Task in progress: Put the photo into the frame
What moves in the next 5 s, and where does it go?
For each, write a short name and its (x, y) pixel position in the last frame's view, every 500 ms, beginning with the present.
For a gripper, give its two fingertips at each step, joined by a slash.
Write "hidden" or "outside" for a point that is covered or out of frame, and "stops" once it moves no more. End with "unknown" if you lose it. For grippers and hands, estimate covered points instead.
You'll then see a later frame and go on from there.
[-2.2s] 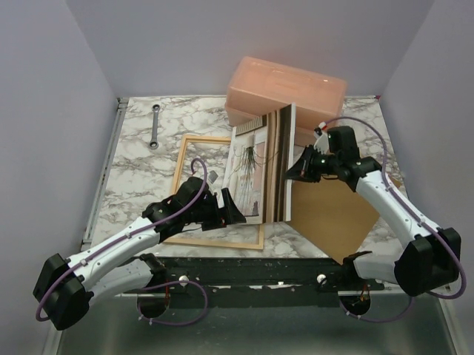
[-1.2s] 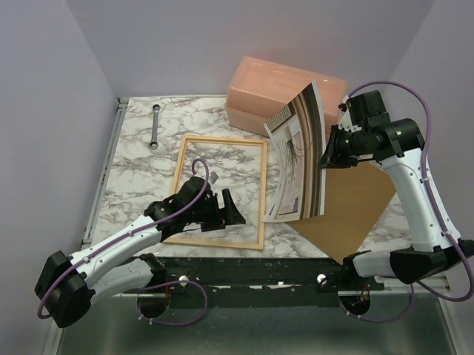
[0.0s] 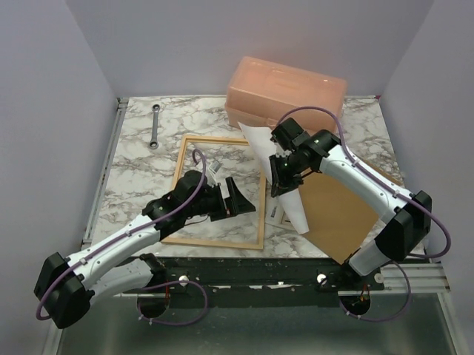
photo print with white back: (280, 181) (273, 183) (273, 186) (272, 188) (268, 190) (262, 189) (231, 175) (153, 144) (161, 173) (165, 176) (184, 181)
wooden picture frame: (218, 191) (218, 191) (218, 191) (218, 191) (218, 191) (218, 191) (218, 191) (218, 191) (218, 191) (221, 195) (234, 201)
robot's left gripper: (237, 213)/(255, 207) (255, 200)/(269, 193) (261, 201)/(269, 192) (257, 204)/(264, 194) (251, 202)/(258, 195) (251, 195)/(251, 194) (229, 171)/(229, 171) (165, 159)/(166, 159) (156, 168)/(156, 168) (158, 171)/(158, 171) (180, 173)/(180, 173)
robot's right gripper: (273, 194)/(277, 193) (264, 199)/(275, 199) (266, 200)/(283, 201) (266, 202)/(284, 203) (262, 204)/(281, 205) (262, 203)/(282, 204) (261, 197)/(285, 199) (259, 201)/(281, 202) (260, 213)/(267, 213) (266, 212)/(268, 211) (283, 220)/(285, 220)

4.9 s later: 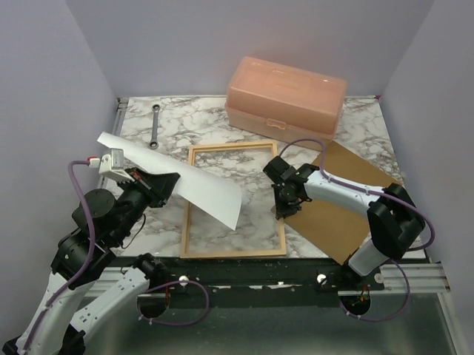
photo print with white back: (181, 181) (196, 182) (231, 185) (238, 174) (244, 209) (241, 209) (239, 208) stops
robot's left gripper: (177, 173)/(177, 173) (191, 172)/(191, 172) (224, 169)/(224, 169) (231, 174)/(231, 174) (214, 204)/(214, 204) (205, 204)/(206, 204) (204, 199)/(204, 199) (208, 188)/(209, 188) (213, 194)/(214, 194) (196, 188)/(218, 188) (179, 179)/(207, 179)
robot's right gripper: (280, 216)/(283, 216) (280, 220)/(296, 218) (280, 203)/(304, 206) (290, 199)/(311, 207) (290, 199)/(312, 207) (290, 203)/(312, 211) (289, 203)/(310, 211) (288, 204)/(309, 211) (286, 204)/(307, 212) (285, 207)/(306, 214) (275, 215)/(296, 221)

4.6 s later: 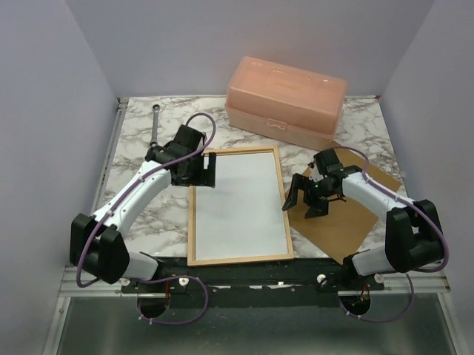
photo print with white back: (239, 206) (237, 206) (223, 201) (212, 196) stops
wooden picture frame: (238, 205) (237, 205) (223, 201) (212, 195) stops
robot's left gripper: (190, 185)/(214, 185) (178, 181)/(205, 179) (190, 199)/(214, 196) (195, 203)/(218, 199) (215, 206)/(237, 202) (253, 199)/(276, 199) (270, 199)/(294, 199) (280, 191)/(303, 192) (282, 191)/(305, 190) (288, 192)/(310, 191) (286, 196)/(307, 197)
robot's right gripper: (284, 208)/(305, 216) (269, 218)/(290, 223) (249, 219)/(270, 223) (239, 213)/(260, 217) (261, 200)/(281, 207) (305, 194)/(322, 211) (337, 198)/(354, 218) (371, 202)/(384, 225) (368, 208)/(379, 230) (365, 205)/(376, 226) (363, 203)/(374, 225)

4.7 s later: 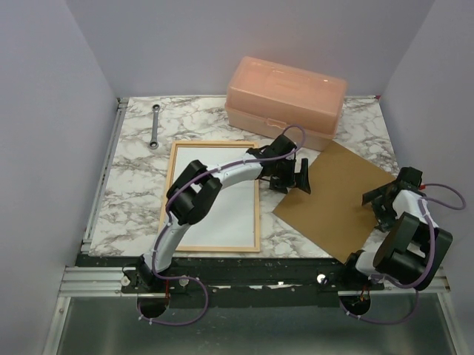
photo print with white back: (212, 196) (210, 198) (208, 199) (207, 201) stops
wooden picture frame: (212, 195) (210, 197) (208, 199) (206, 200) stops
brown backing board: (338, 200) (333, 202) (328, 204) (324, 206) (321, 208) (320, 207) (317, 204) stops
pink plastic toolbox: (285, 102) (276, 104) (267, 105) (258, 106) (256, 107) (256, 107) (258, 104) (261, 100) stops
robot's left gripper: (288, 193)/(309, 192) (281, 200)/(303, 202) (278, 212)/(300, 214) (276, 222)/(299, 225) (273, 207)/(296, 208) (278, 157)/(282, 157) (280, 142)/(293, 139) (286, 136)/(306, 129) (268, 169)/(291, 165) (269, 189)/(290, 188) (271, 195)/(290, 194)
robot's right gripper: (364, 204)/(376, 226) (360, 201)/(370, 223) (359, 199)/(369, 221) (357, 198)/(367, 220) (357, 198)/(367, 220) (356, 199)/(366, 221) (349, 199)/(358, 222) stops

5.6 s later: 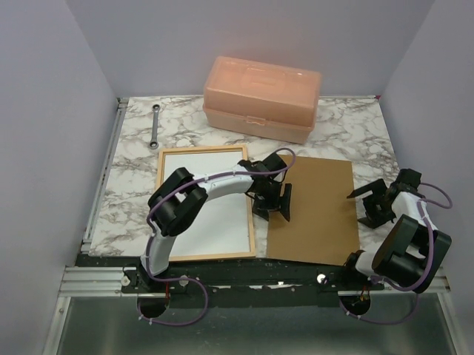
photo print with white back: (204, 203) (204, 203) (204, 203) (204, 203) (204, 203) (204, 203) (204, 203) (204, 203) (204, 203) (205, 203) (215, 204)
wooden picture frame: (204, 203) (204, 203) (204, 203) (204, 203) (204, 203) (204, 203) (204, 203) (204, 203) (204, 203) (205, 203) (215, 204)
brown backing board: (312, 209) (307, 206) (297, 203) (271, 205) (253, 207) (249, 208) (249, 207) (248, 205) (253, 194) (282, 163) (303, 164)
robot's left gripper: (270, 219)/(289, 219) (273, 215)/(292, 214) (257, 214)/(276, 212) (231, 217)/(251, 214) (199, 219)/(224, 214) (206, 216)/(218, 214) (209, 225)/(213, 225) (209, 225)/(213, 224) (203, 216)/(221, 213) (211, 221)/(230, 217) (245, 212)/(262, 211)
robot's right gripper: (349, 198)/(359, 219) (346, 197)/(356, 218) (329, 193)/(339, 213) (303, 192)/(315, 210) (279, 194)/(294, 210) (286, 192)/(304, 204) (283, 199)/(298, 210) (278, 201)/(282, 207) (279, 196)/(279, 196) (311, 156)/(312, 156) (346, 151)/(347, 152)

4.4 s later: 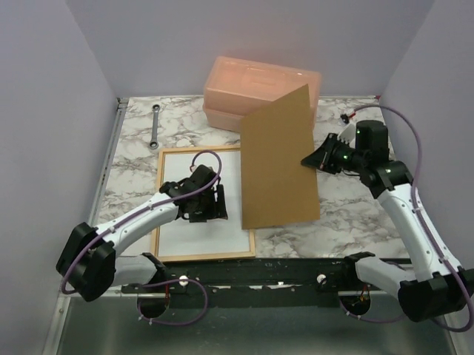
photo print with white back: (204, 203) (213, 204) (223, 205) (236, 207) (244, 210) stops
wooden picture frame: (204, 203) (213, 204) (223, 205) (236, 207) (243, 210) stops
brown backing board: (279, 163) (300, 164) (321, 164) (331, 164) (332, 163) (314, 173) (295, 181) (288, 180) (291, 171) (292, 168) (286, 173)
robot's left gripper: (208, 220)/(227, 217) (243, 211)/(260, 210) (263, 214)/(277, 215) (283, 216)/(294, 217) (291, 223)/(302, 224) (263, 202)/(283, 200) (225, 190)/(245, 185) (210, 199)/(233, 193) (209, 200)/(232, 195) (208, 202)/(232, 196) (214, 200)/(236, 194)
robot's right gripper: (304, 161)/(305, 161) (344, 151)/(345, 151) (354, 152)/(355, 152) (355, 151)/(356, 152) (357, 151)/(358, 151) (334, 154)/(335, 154) (311, 162)/(311, 162) (302, 159)/(303, 159) (305, 151)/(306, 151) (309, 156)/(310, 156) (290, 164)/(294, 163)

